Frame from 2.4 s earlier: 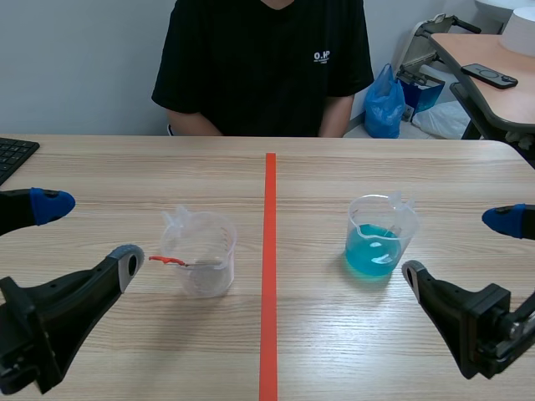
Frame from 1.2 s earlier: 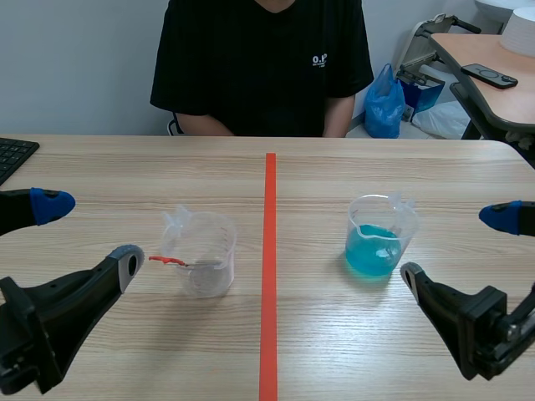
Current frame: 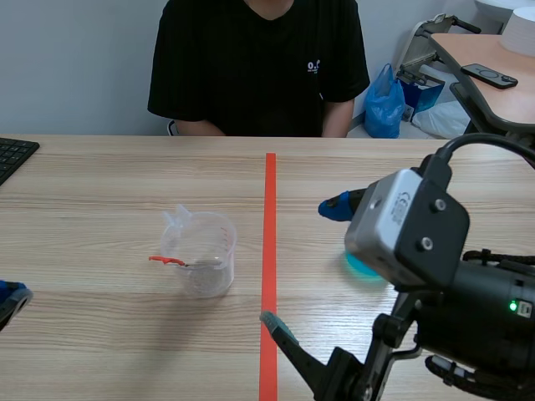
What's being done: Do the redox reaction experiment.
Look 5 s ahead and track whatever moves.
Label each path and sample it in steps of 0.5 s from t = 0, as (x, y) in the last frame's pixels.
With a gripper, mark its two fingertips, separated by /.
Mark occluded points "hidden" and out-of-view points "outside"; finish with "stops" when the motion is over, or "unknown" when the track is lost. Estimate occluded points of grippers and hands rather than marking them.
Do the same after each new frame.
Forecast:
metal strip with red tab: (192, 265) (192, 265) (192, 265) (193, 261) (195, 243) (199, 231) (209, 215) (220, 184) (301, 130) (373, 90) (411, 103)
robot's left gripper: (21, 294)/(21, 294) outside outside outside outside outside stops
robot's right gripper: (269, 315)/(321, 216) (227, 315)/(275, 204) (183, 318)/(221, 210) (167, 279)/(204, 181) (180, 221)/(206, 170) (194, 196)/(196, 192) (201, 168)/(203, 166) (221, 108)/(222, 106) (292, 4)/(294, 2) outside outside

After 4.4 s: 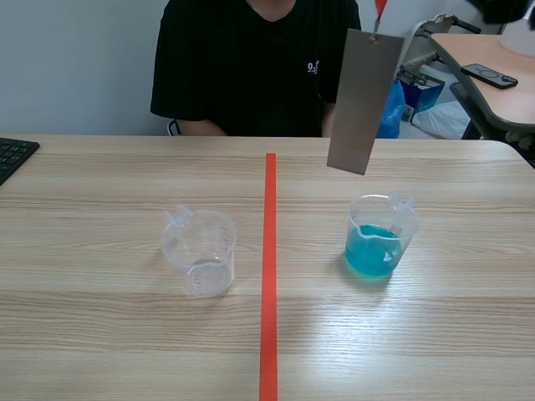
metal strip with red tab: (365, 88) (403, 101) (432, 111) (424, 110) stops
robot's left gripper: outside outside outside outside (47, 225)/(47, 225) (161, 174)/(161, 174) (257, 153)/(257, 153) (329, 143)/(329, 143) (300, 160)/(300, 160) (306, 153)/(306, 153) (332, 146)/(332, 146)

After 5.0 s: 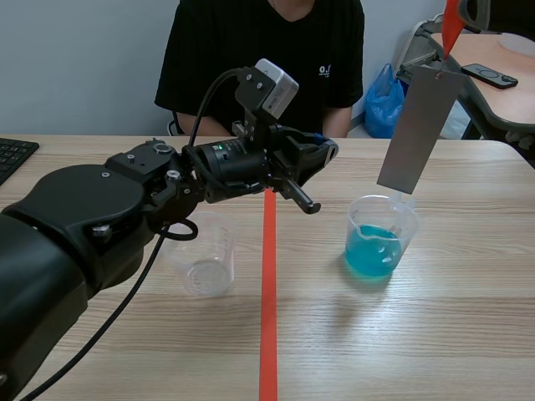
robot's left gripper: (332, 146)/(332, 146) (332, 147)/(332, 147) (332, 147)/(332, 147) (330, 147)/(330, 147) (344, 145)/(344, 145) (354, 146)/(354, 146) (353, 146)/(353, 146) (272, 146)/(272, 146) (121, 164)/(121, 164) outside outside

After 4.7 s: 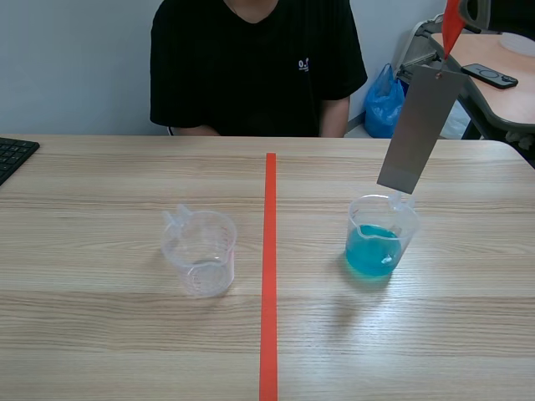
metal strip with red tab: (423, 114) (423, 114) (423, 114) (417, 123) (407, 152) (387, 199) (386, 203) (386, 204) (386, 204) (386, 204) (392, 178)
robot's right gripper: outside outside outside (455, 18)/(456, 17) (433, 65)/(435, 64) (407, 127)/(408, 127) (406, 135)/(407, 135) (406, 135)/(407, 135) (406, 135)/(407, 135) (406, 135)/(407, 134) (412, 107)/(413, 106)

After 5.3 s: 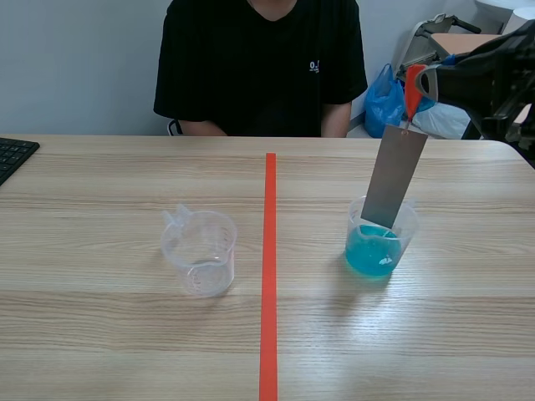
metal strip with red tab: (396, 163) (408, 134) (418, 111) stops
robot's left gripper: outside outside outside outside (24, 246)/(24, 246) (129, 173)/(129, 173) (241, 149)/(241, 149) (335, 164)/(335, 164) (366, 165)/(366, 165) (349, 163)/(349, 163) (349, 162)/(349, 162)
robot's right gripper: (423, 76)/(424, 75) (450, 19)/(451, 18) outside stops

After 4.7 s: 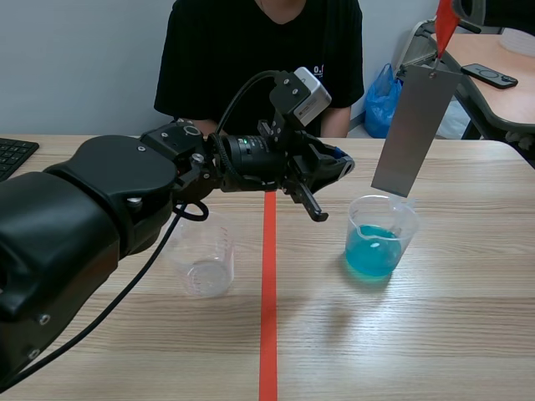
metal strip with red tab: (418, 114) (418, 114) (418, 114) (418, 114) (418, 114) (418, 114) (418, 114) (418, 114) (417, 113) (409, 135) (400, 172)
robot's left gripper: (349, 162)/(349, 162) (349, 162)/(349, 162) (350, 160)/(350, 160) (266, 150)/(266, 150) (105, 157)/(105, 157) (23, 270)/(23, 270) outside outside stops
robot's right gripper: outside outside outside outside outside outside outside outside outside (449, 32)/(451, 31) (425, 86)/(426, 85)

